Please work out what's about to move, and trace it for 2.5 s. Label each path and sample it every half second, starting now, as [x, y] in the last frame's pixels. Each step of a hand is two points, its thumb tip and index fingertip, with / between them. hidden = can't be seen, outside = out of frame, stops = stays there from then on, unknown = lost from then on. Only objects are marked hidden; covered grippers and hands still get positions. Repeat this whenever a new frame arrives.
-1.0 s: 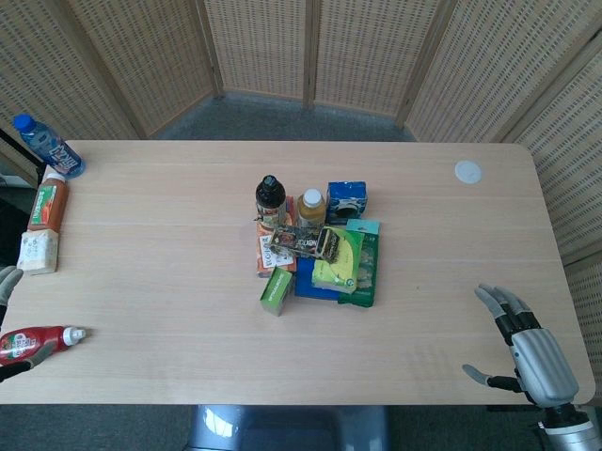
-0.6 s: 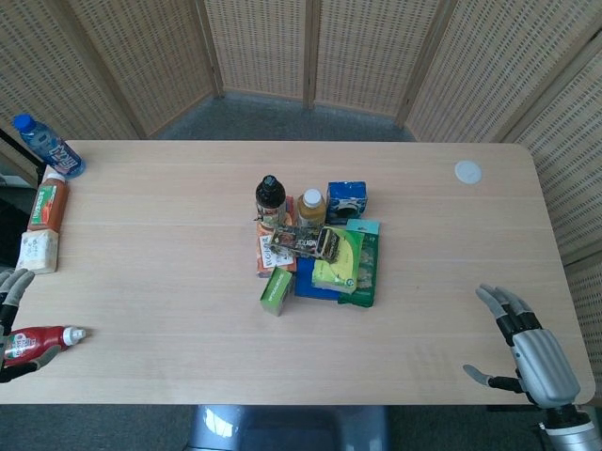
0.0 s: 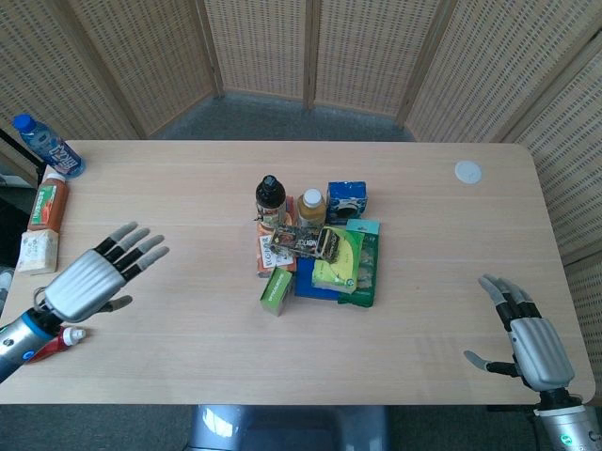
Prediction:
small green box: [277, 290] [277, 290] [277, 290] [277, 290] [276, 291] [274, 275]
left robot hand: [132, 299]/[168, 249] [220, 276]/[259, 270] [267, 293]/[308, 292] [278, 310]/[319, 302] [277, 307]/[299, 309] [276, 295]/[302, 299]
right robot hand: [465, 352]/[479, 279] [473, 340]/[494, 268] [476, 338]/[497, 267] [480, 335]/[503, 263] [483, 332]/[508, 260] [480, 335]/[502, 263]

